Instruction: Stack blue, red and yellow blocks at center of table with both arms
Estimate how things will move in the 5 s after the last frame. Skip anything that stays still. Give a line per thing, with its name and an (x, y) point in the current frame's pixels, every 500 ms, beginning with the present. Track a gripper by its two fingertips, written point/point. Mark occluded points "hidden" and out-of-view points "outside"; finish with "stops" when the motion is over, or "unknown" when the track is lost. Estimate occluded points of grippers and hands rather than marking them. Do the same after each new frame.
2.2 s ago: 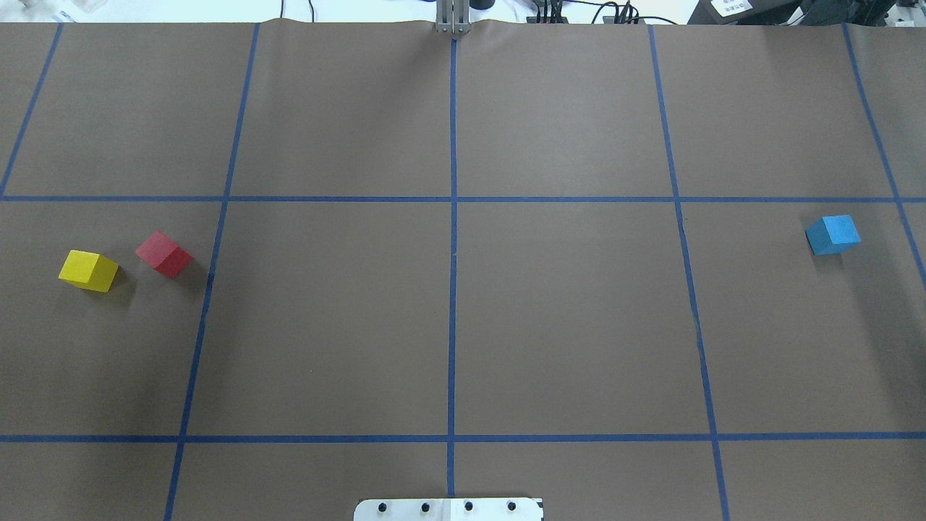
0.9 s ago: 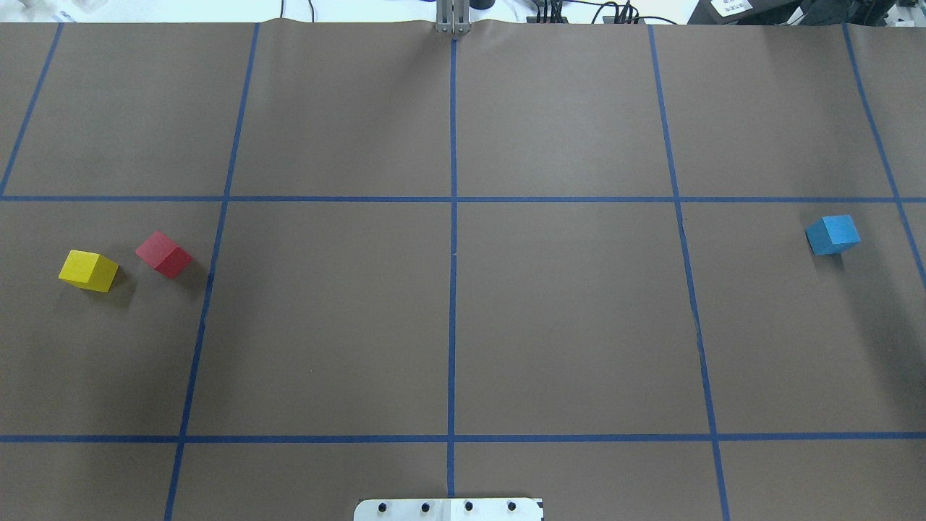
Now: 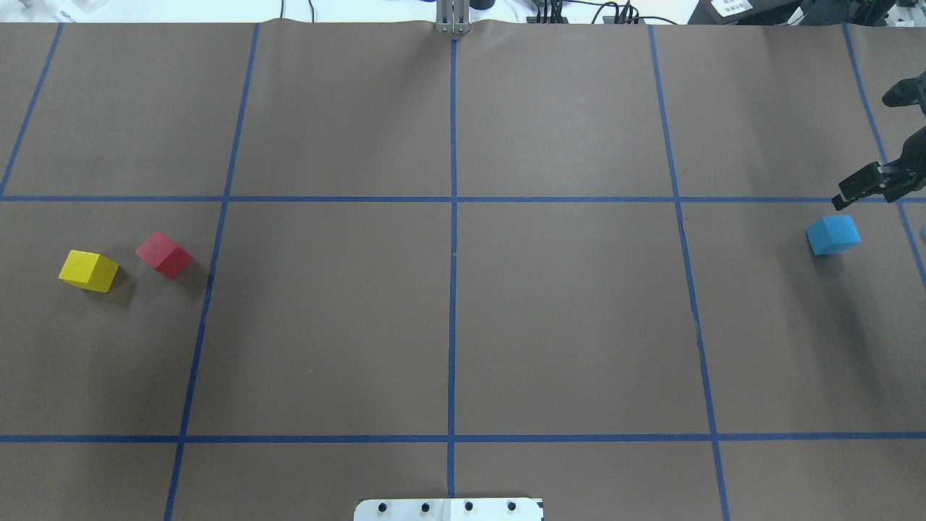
blue block: (833, 234) (833, 234) (833, 234) (833, 235) (821, 222) (735, 171) (617, 176) (489, 212) (452, 233) (453, 242) (453, 245)
robot's right gripper: (840, 204)/(888, 196) (828, 220)/(875, 212) (819, 232)/(866, 223) (818, 237)/(856, 229) (803, 216)/(828, 209) (702, 155)/(729, 151) (514, 183)/(545, 181) (441, 221)/(472, 220) (438, 237)/(469, 235) (437, 244)/(468, 242) (424, 242)/(477, 238)

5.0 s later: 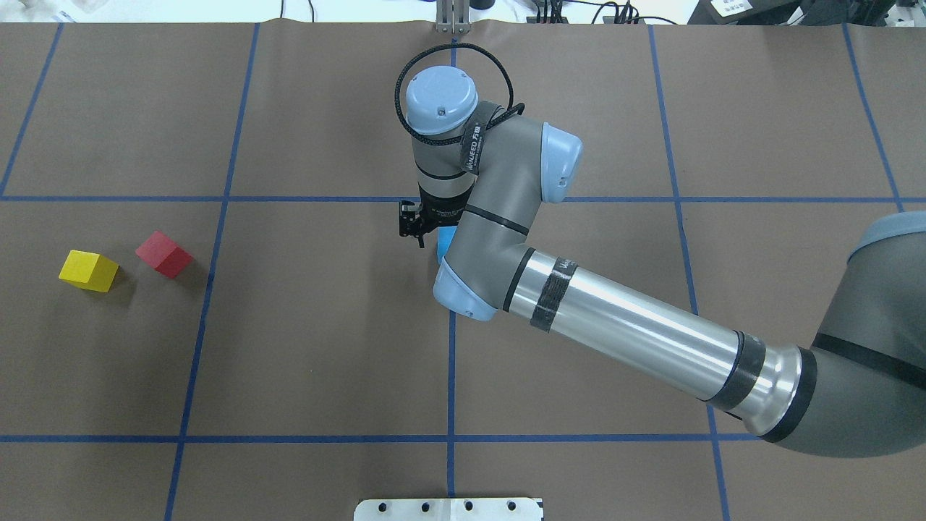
red block: (164, 255) (164, 255) (164, 255) (164, 255) (164, 255) (164, 255) (164, 255) (165, 255) (170, 254) (215, 236) (303, 212)
robot's left gripper: outside outside (21, 179)/(88, 166) (97, 223)/(154, 196) (114, 235)/(166, 205) (124, 247)/(176, 218) (133, 257)/(184, 230) (138, 261)/(187, 235) (152, 257)/(181, 242) (184, 238)/(216, 225) (294, 208)/(328, 201)
robot's right gripper: (424, 242)/(477, 239) (436, 194)/(491, 194) (522, 150)/(578, 150) (601, 133)/(657, 129) (638, 138)/(692, 130) (643, 139)/(697, 131) (646, 141)/(700, 133) stops

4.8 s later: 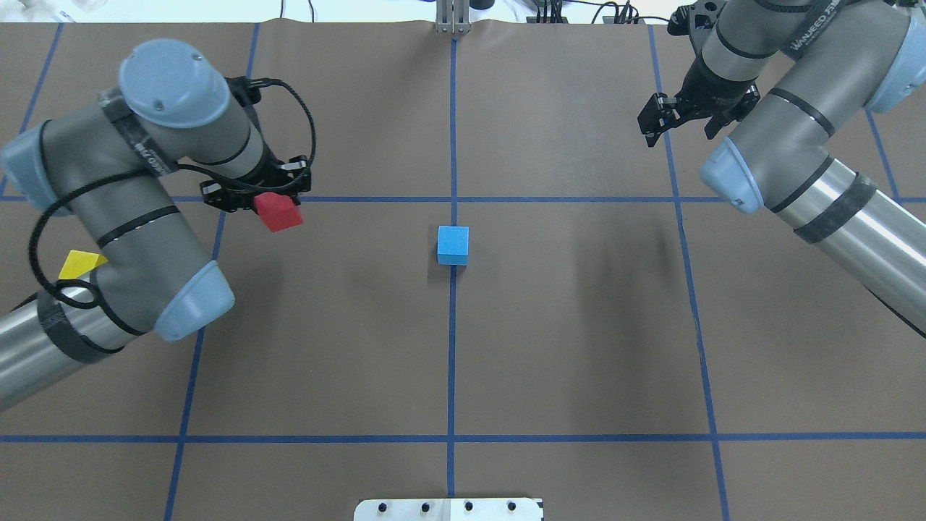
red block: (278, 210) (361, 215) (435, 220) (441, 224) (448, 227) stops
robot's left gripper: (256, 209)/(289, 200) (358, 215)/(392, 214) (421, 214)/(454, 217) (434, 217)/(467, 220) (434, 221)/(466, 223) (437, 226)/(468, 228) (432, 222)/(485, 224) (419, 196)/(477, 194) (282, 157)/(343, 156) (101, 172)/(163, 184) (29, 207)/(88, 221)
robot's right gripper: (651, 143)/(705, 135) (653, 144)/(707, 136) (655, 145)/(710, 138) (659, 146)/(713, 139) (663, 148)/(718, 141) (665, 147)/(720, 140) (667, 145)/(722, 138) (731, 123)/(785, 116) (852, 122)/(906, 112) (910, 154)/outside (917, 161)/outside

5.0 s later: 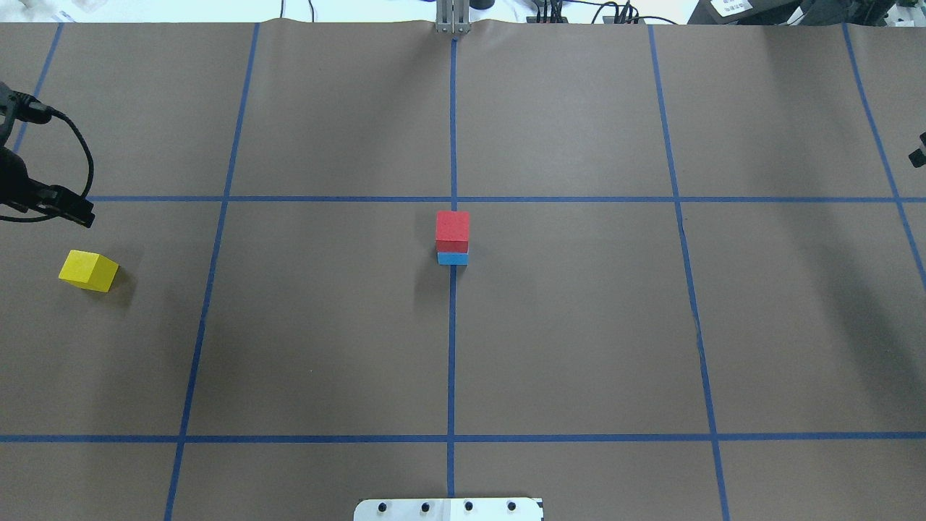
yellow block: (88, 271) (88, 271) (88, 271) (88, 271) (88, 271) (88, 271) (89, 271) (147, 253) (218, 232) (302, 218) (405, 217)
robot's left gripper: (29, 206)/(88, 220) (38, 216)/(93, 224) (53, 228)/(106, 235) (62, 242)/(114, 250) (63, 253)/(115, 262) (62, 262)/(113, 270) (70, 266)/(110, 272) (92, 268)/(122, 273) (191, 217)/(227, 219) (347, 218)/(385, 216) (436, 219)/(472, 216)

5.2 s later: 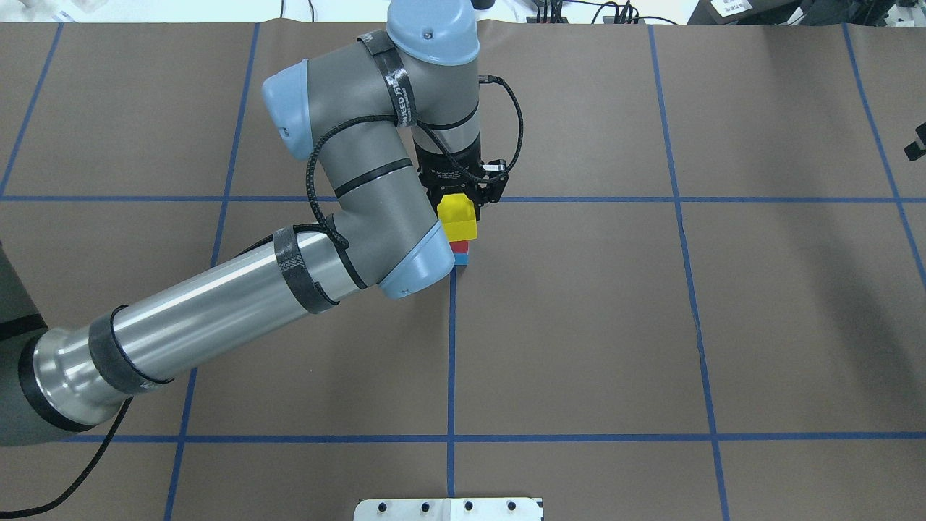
robot's left gripper: (439, 218)/(474, 215) (436, 213)/(471, 211) (433, 209)/(467, 209) (432, 211)/(466, 211) (435, 217)/(469, 217) (435, 220)/(469, 220) (435, 220)/(469, 220) (435, 220)/(469, 220) (434, 220)/(468, 220) (424, 217)/(480, 217) (421, 205)/(480, 204)

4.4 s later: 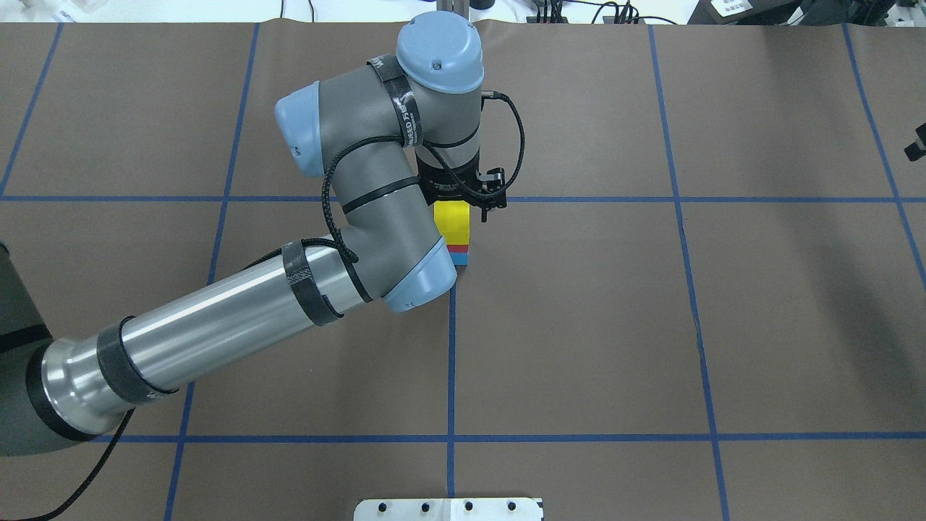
robot's left gripper: (425, 217)/(478, 217) (422, 209)/(481, 208) (382, 185)/(447, 182) (204, 182)/(270, 191) outside/(17, 174) outside outside outside outside stops
robot's right gripper: (912, 154)/outside (912, 154)/outside (916, 154)/outside outside outside outside outside outside outside stops

